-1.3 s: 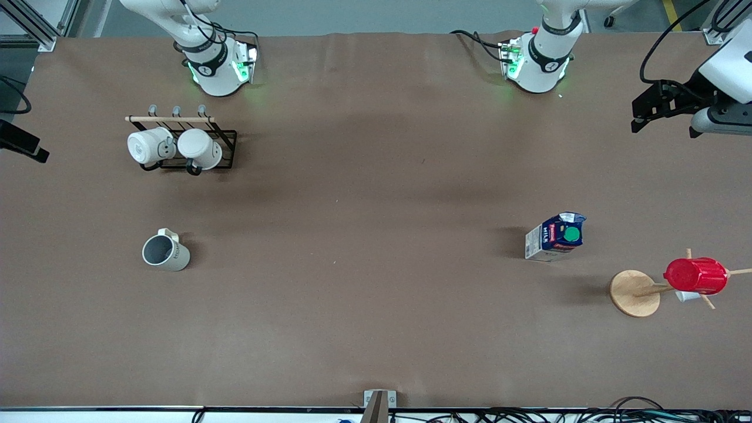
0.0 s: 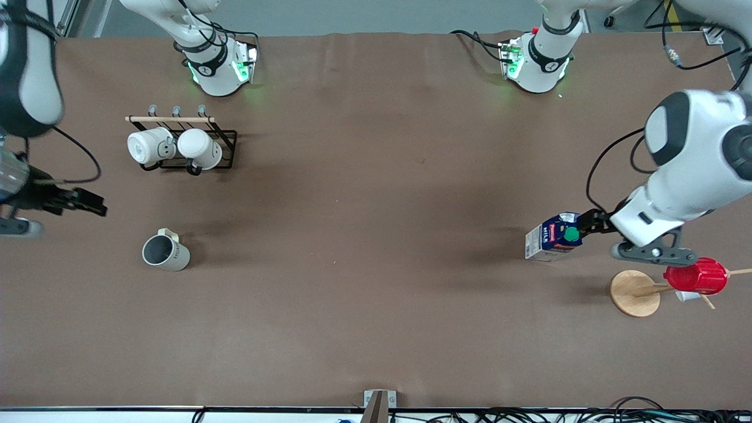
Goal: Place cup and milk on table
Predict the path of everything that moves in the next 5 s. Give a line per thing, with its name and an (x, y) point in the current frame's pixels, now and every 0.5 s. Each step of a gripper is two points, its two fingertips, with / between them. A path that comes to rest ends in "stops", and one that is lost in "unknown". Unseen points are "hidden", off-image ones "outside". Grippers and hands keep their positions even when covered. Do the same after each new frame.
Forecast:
grey mug: (166, 251) (166, 251) (166, 251) (167, 252) (195, 258) (287, 256) (357, 247) (376, 242) stops
blue and white milk carton: (555, 237) (555, 237) (555, 237) (556, 238) (556, 239) (536, 242) (501, 239) (458, 239) (424, 239) (412, 239) (412, 239)
robot's left gripper: (583, 234)/(625, 239) (562, 234)/(599, 239) (559, 230)/(591, 234) (563, 230)/(578, 232) (565, 230)/(579, 232) (543, 232)/(557, 233) (509, 227)/(523, 228) (455, 227)/(468, 226) (421, 232)/(434, 230) (409, 233)/(427, 231) (409, 240)/(446, 235)
robot's right gripper: (61, 210)/(101, 211) (111, 245)/(146, 243) (130, 259)/(161, 256) (146, 258)/(156, 257) (164, 263)/(166, 263) (279, 258)/(281, 258) (347, 251)/(348, 251) (361, 245)/(363, 245) (361, 243)/(372, 243) (309, 243)/(345, 248) (144, 221)/(183, 239)

